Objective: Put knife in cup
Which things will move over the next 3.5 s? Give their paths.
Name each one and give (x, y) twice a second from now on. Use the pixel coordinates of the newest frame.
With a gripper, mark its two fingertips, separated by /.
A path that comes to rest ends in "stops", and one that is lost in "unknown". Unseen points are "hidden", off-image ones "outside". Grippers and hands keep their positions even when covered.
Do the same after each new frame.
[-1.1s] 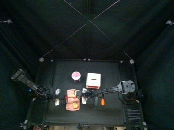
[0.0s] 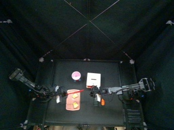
red plastic knife: (74, 92) (73, 84) (72, 77) (73, 76) (74, 76) (74, 76) (74, 78) (74, 78)
robot's left gripper: (68, 93)/(68, 95) (66, 84)/(67, 86) (66, 80)/(67, 82) (67, 79)/(68, 80) (68, 77)/(69, 78) (68, 75)/(71, 77) (68, 73)/(71, 76) (71, 81)/(72, 85)
robot's right gripper: (90, 96)/(90, 93) (94, 94)/(94, 91) stops

